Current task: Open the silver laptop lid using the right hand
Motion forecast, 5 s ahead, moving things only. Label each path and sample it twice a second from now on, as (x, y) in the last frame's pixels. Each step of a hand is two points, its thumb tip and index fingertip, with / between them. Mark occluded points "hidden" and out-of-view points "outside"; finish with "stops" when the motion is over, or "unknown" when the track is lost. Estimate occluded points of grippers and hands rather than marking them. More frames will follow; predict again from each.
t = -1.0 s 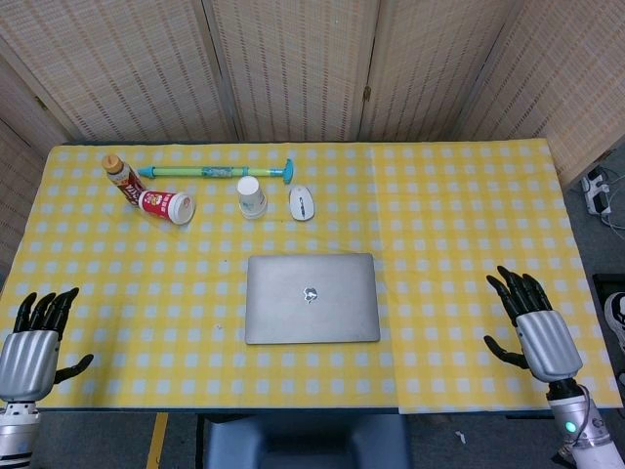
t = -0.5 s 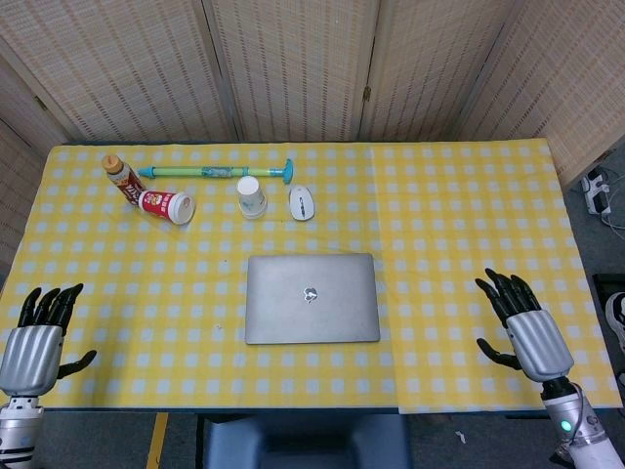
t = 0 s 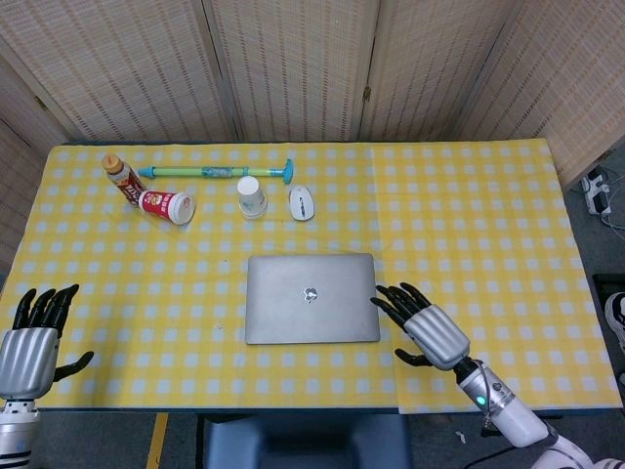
silver laptop: (312, 299) (312, 299) (312, 299) (312, 299) (312, 297) (310, 290) (309, 283) (309, 278) stops
left robot hand: (92, 353)/(77, 285) (85, 360)/(67, 291) (83, 360)/(64, 291) (83, 360)/(64, 291) (81, 358)/(63, 290) (79, 358)/(60, 291) (96, 351)/(88, 292) (137, 352)/(145, 311) (179, 365)/(205, 314) (209, 364)/(242, 315) (223, 350)/(253, 311)
right robot hand: (396, 351)/(371, 299) (332, 352)/(300, 308) (309, 348)/(274, 309) (307, 346)/(273, 307) (307, 343)/(273, 304) (301, 334)/(271, 303) (298, 322)/(268, 296) (295, 311)/(266, 286) (294, 305)/(265, 280) stops

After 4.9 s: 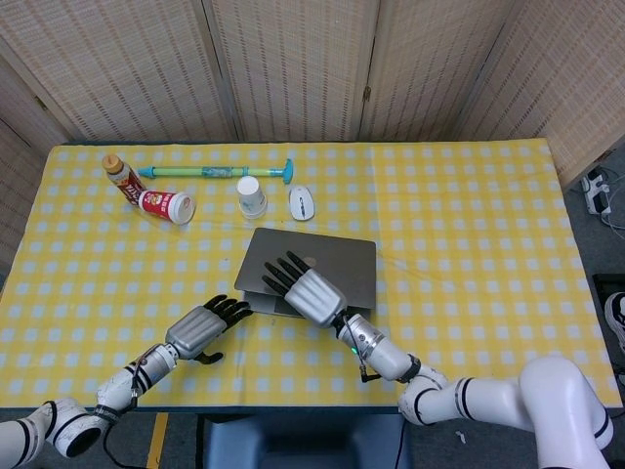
silver laptop: (309, 275) (309, 275) (309, 274) (309, 274) (309, 274) (309, 266) (310, 257) (311, 249) stops
left robot hand: (222, 355)/(252, 312) (228, 329)/(256, 309) (232, 329)/(258, 309) (232, 330)/(257, 310) (232, 331)/(257, 311) (233, 332)/(257, 311) (234, 332)/(258, 312) (234, 333)/(258, 312) (229, 328)/(255, 306) (166, 309)/(182, 273) (92, 316)/(92, 269)
right robot hand: (293, 301)/(263, 278) (293, 300)/(262, 277) (294, 297)/(263, 273) (299, 284)/(269, 258) (312, 255)/(282, 224) (325, 228)/(297, 193) (337, 204)/(315, 167) (350, 190)/(332, 151) (353, 200)/(331, 158) (429, 226)/(411, 181) (513, 273)/(507, 225)

